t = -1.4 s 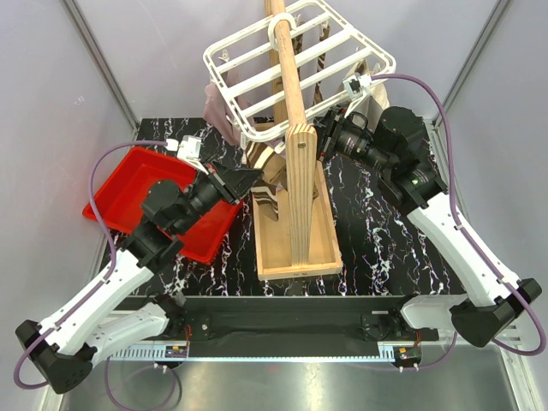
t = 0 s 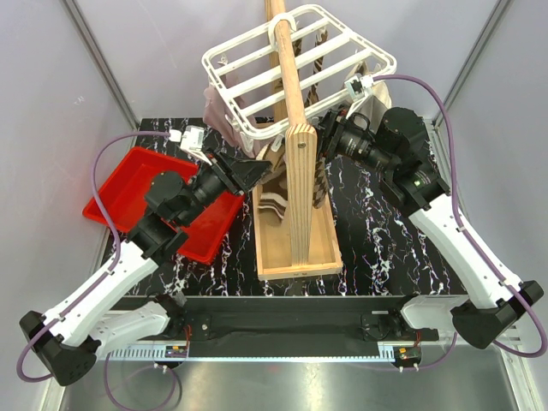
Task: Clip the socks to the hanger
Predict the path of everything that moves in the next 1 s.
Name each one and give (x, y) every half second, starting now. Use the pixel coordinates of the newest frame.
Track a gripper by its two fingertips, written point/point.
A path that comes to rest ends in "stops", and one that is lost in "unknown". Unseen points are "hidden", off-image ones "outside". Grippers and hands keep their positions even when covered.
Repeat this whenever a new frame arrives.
robot's left gripper: (262, 160)/(270, 161) (248, 171)/(266, 178) (225, 210)/(247, 216)
robot's right gripper: (284, 139)/(293, 135) (288, 151)/(310, 143) (333, 195)/(361, 190)

